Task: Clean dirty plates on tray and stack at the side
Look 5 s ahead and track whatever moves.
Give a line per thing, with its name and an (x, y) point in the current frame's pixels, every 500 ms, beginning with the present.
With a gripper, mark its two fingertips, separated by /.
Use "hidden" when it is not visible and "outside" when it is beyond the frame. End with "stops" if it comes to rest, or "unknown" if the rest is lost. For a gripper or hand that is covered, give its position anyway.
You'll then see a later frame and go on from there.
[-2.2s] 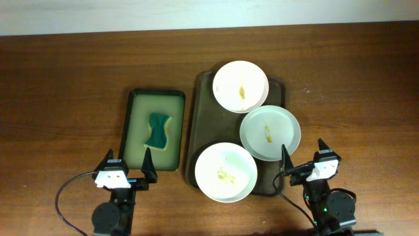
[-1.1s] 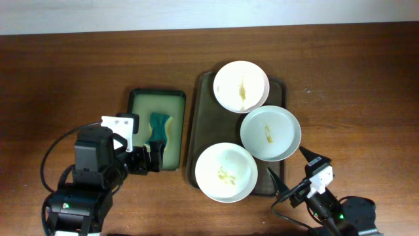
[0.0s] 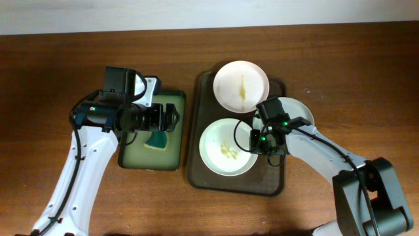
green and yellow sponge: (158, 131) (158, 133) (204, 126) (234, 142) (228, 141) (220, 135) (195, 126) (175, 124) (155, 122) (147, 121) (147, 121)
white plate: (228, 147) (227, 146) (227, 141) (236, 140) (230, 139) (229, 138) (231, 132) (235, 124) (239, 115) (242, 112) (243, 112)
pale blue plate: (283, 125) (283, 125) (287, 121) (293, 119) (289, 121) stops
robot's left gripper: (149, 116)/(179, 118) (161, 134)/(161, 134) (205, 124)/(205, 124) (240, 142)/(240, 142) (241, 142)/(241, 142) (215, 133)/(215, 133) (157, 108)/(158, 108) (136, 101)/(168, 96) stops
robot's right gripper: (256, 147)/(256, 147) (251, 151)/(260, 150) (257, 142)/(257, 142) (264, 141)/(264, 141) (258, 140)/(259, 140) (257, 140)/(258, 140) (257, 141)/(257, 141) (259, 113)/(260, 113) (259, 113)/(259, 113) (262, 111)/(262, 110) (264, 112)/(264, 112)

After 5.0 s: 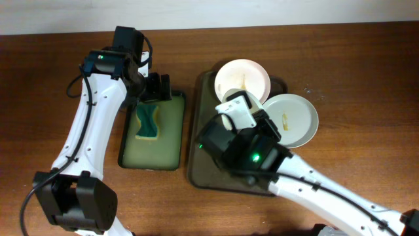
green and yellow sponge: (147, 121) (147, 121) (147, 121) (147, 121) (147, 121) (148, 122) (181, 127) (228, 141) (237, 142) (246, 142) (205, 126)
white plate: (243, 112) (299, 119) (354, 126) stops
pale blue plate: (288, 121) (288, 121) (288, 121) (287, 123) (256, 139) (234, 151) (234, 149) (234, 144) (235, 140) (236, 136) (235, 133)
pale pink plate: (242, 85) (242, 85) (242, 85) (241, 84) (241, 84) (241, 84) (241, 84) (241, 84) (244, 81) (247, 78) (247, 77)
robot's left gripper: (136, 100)/(169, 95) (136, 100)/(169, 95) (136, 100)/(169, 95) (136, 100)/(169, 95) (136, 100)/(169, 95) (144, 131)/(156, 128) (183, 117)/(183, 117) (229, 143)/(229, 143) (240, 144)/(241, 144) (248, 140)/(249, 140) (211, 129)/(211, 129)
robot's right gripper: (264, 112)/(264, 112) (389, 125)/(389, 126) (345, 113)/(358, 120) (315, 121)/(315, 121) (261, 145)/(264, 145) (261, 134)/(272, 133) (263, 139)/(273, 139) (260, 143)/(261, 143) (261, 141)/(261, 141) (261, 136)/(261, 136) (260, 136)/(260, 136)

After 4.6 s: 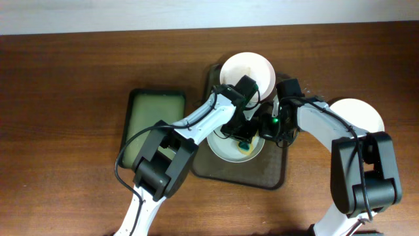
green and yellow sponge: (247, 142) (194, 122) (157, 125) (155, 129) stops
pale blue plate: (236, 135) (234, 133) (234, 133) (246, 124) (244, 119) (247, 114) (252, 108) (319, 119) (355, 125) stops
pale pink plate: (247, 77) (247, 77) (247, 77) (247, 77) (247, 77) (247, 77) (247, 77) (247, 77) (247, 77) (244, 89) (239, 109)
robot's left gripper: (251, 142)/(251, 142) (209, 127)/(209, 127) (153, 127)/(160, 126) (140, 112)/(173, 104) stops
robot's right gripper: (262, 136)/(262, 136) (260, 136)/(260, 136) (261, 137)/(261, 137) (280, 120)/(280, 120) (270, 118)/(270, 118) (273, 118)/(273, 118) (274, 118)/(274, 118) (369, 129)/(369, 129) (332, 96)/(344, 101) (265, 80)/(277, 79) (282, 112)/(283, 112)

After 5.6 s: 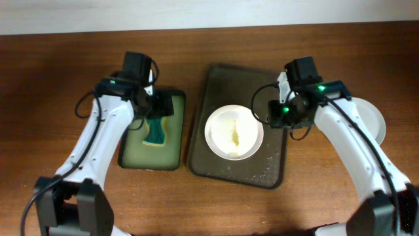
green and yellow sponge: (155, 128) (158, 130) (161, 131) (205, 133) (232, 132) (223, 128) (227, 126) (187, 105) (153, 129) stops
pale pink plate: (234, 132) (234, 132) (234, 132) (236, 132) (237, 131) (235, 129) (236, 129) (239, 129) (253, 125) (253, 119) (257, 113)
robot's left gripper: (140, 114)/(169, 110) (152, 117)/(161, 116) (162, 133)/(162, 133) (221, 117)/(221, 117) (245, 135)/(245, 135) (235, 124)/(235, 124) (218, 122)/(218, 122) (191, 91)/(191, 91) (151, 128)/(157, 127) (129, 100)/(164, 96) (129, 99)/(164, 96)
robot's right gripper: (268, 121)/(279, 121) (271, 126)/(280, 125) (267, 129)/(278, 129) (261, 132)/(261, 132) (264, 131)/(265, 131) (263, 131)/(264, 131) (262, 131)/(262, 131) (266, 137)/(266, 137) (278, 120)/(279, 119) (276, 117)/(276, 117) (283, 117)/(283, 117)

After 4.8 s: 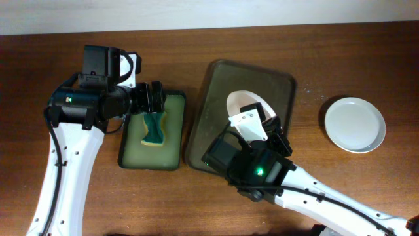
pale pink plate: (253, 115) (288, 113) (338, 112) (358, 123) stops
robot's left gripper: (129, 99)/(164, 96) (129, 99)/(164, 96) (130, 99)/(165, 96) (130, 99)/(165, 96) (130, 99)/(165, 96) (130, 99)/(165, 96) (130, 99)/(165, 96) (114, 92)/(151, 90) (105, 144)/(142, 143) (112, 149)/(147, 149) (112, 149)/(147, 149)
robot's right gripper: (278, 119)/(278, 119) (283, 117)/(283, 117) (322, 119)/(322, 119) (364, 117)/(375, 131) (260, 109)/(292, 104) (291, 145)/(328, 136) (283, 146)/(316, 140) stops

